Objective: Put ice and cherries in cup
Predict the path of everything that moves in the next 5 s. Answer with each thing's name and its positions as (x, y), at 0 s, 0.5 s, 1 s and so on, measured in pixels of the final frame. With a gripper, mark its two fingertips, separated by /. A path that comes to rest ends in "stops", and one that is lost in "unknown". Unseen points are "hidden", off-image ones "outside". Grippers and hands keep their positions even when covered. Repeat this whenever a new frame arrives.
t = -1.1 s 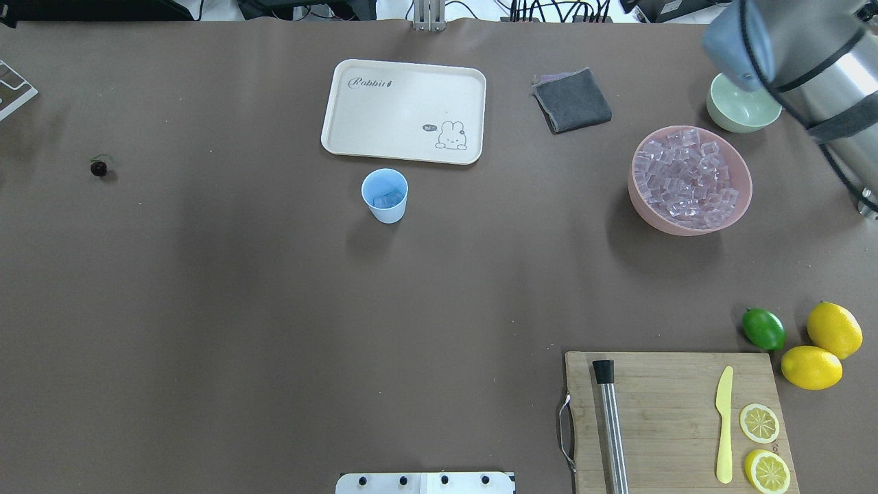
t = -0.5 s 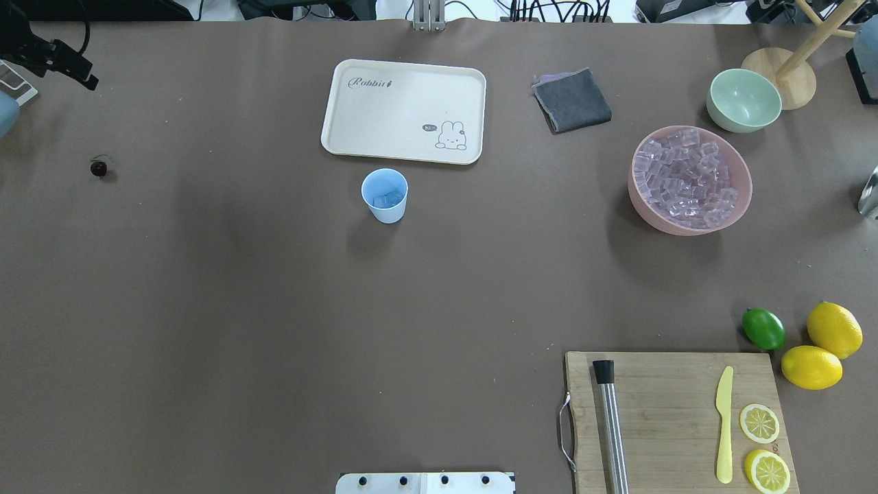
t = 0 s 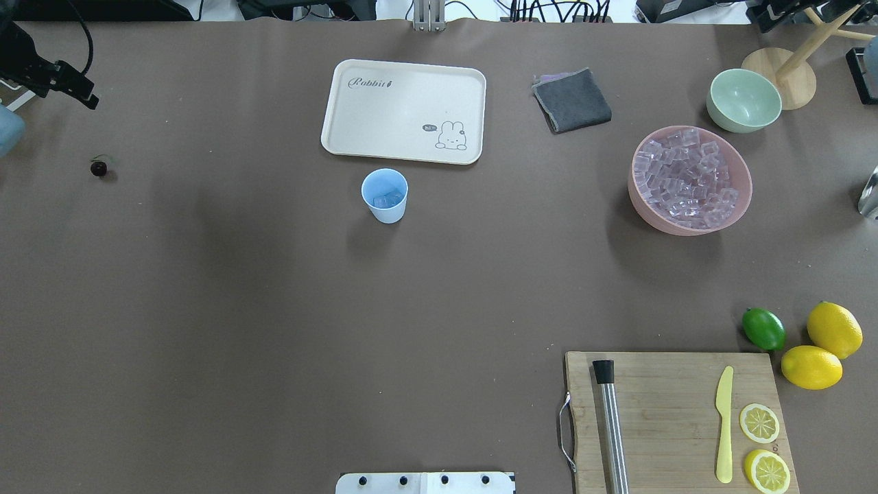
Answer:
robot's left gripper: (53, 108)/(96, 119) (72, 135)/(112, 146) (73, 149)/(110, 160) (86, 161)/(117, 171) (84, 164)/(113, 174) (90, 167)/(107, 173) (88, 124)/(95, 126) (136, 51)/(143, 52) (241, 71)/(247, 73) (355, 143)/(361, 145) (397, 185)/(403, 188)
robot's right gripper: (770, 30)/(830, 20) (779, 33)/(841, 21) (785, 37)/(848, 24) (791, 49)/(853, 36) (792, 49)/(853, 36) (791, 48)/(853, 35) (791, 48)/(852, 35) (785, 53)/(846, 39) (777, 60)/(836, 47) (772, 65)/(831, 52) (779, 76)/(838, 64)

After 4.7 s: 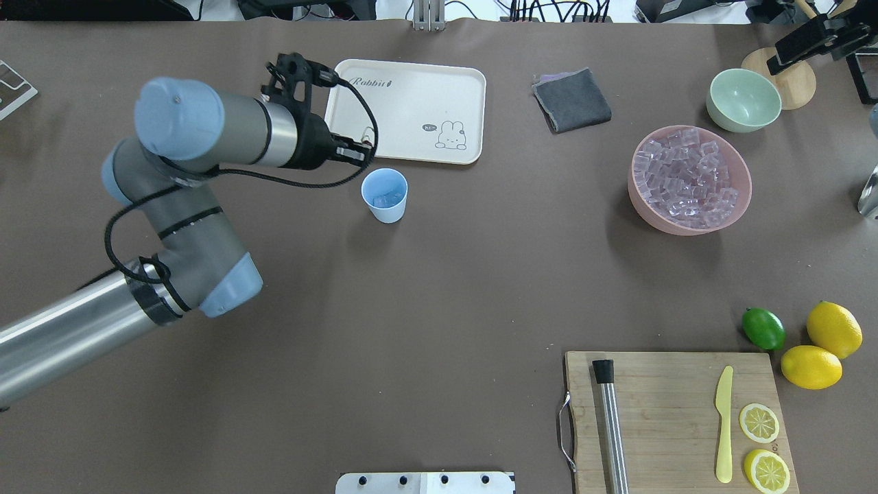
robot's left gripper: (378, 163)/(385, 165) (396, 185)/(402, 187) (380, 167)/(386, 170) (357, 142)/(388, 154) (267, 79)/(309, 91) outside/(124, 6) outside outside outside outside outside
robot's right gripper: (773, 68)/(833, 55) (781, 79)/(840, 66) (782, 82)/(841, 69) (779, 81)/(838, 68) (778, 78)/(837, 65) (786, 77)/(846, 65) (795, 76)/(855, 66) (819, 75)/outside (832, 81)/outside (844, 79)/outside (843, 77)/outside

